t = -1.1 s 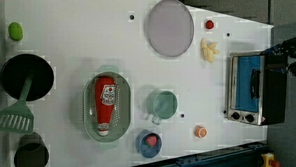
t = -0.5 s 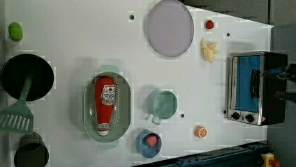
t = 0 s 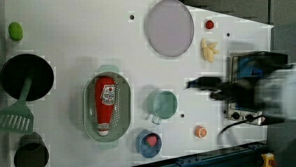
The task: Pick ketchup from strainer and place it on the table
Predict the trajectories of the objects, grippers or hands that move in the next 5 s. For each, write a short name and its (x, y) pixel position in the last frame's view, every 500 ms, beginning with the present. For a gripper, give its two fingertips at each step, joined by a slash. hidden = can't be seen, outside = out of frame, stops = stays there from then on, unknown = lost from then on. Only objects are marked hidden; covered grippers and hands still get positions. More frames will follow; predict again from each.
red ketchup bottle: (105, 104) (105, 104) (105, 104) (106, 104) (107, 104) (111, 101) (117, 98) (155, 88) (197, 69) (217, 74) (217, 81)
black robot gripper: (186, 85)/(210, 96) (129, 113)/(149, 115) (110, 113)/(127, 115) (104, 111)/(120, 112) (99, 108)/(115, 109) (100, 104)/(117, 105) (106, 100)/(123, 101) (141, 90)/(160, 94) (185, 68)/(203, 76) (208, 71)/(222, 82) (210, 77)/(223, 90)

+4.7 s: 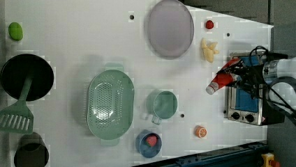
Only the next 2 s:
red ketchup bottle: (226, 76) (209, 85) (200, 92) stops
black robot gripper: (218, 72)/(230, 84) (205, 81)/(217, 94) (219, 70)/(231, 87) (258, 50)/(268, 72) (276, 54)/(284, 78)

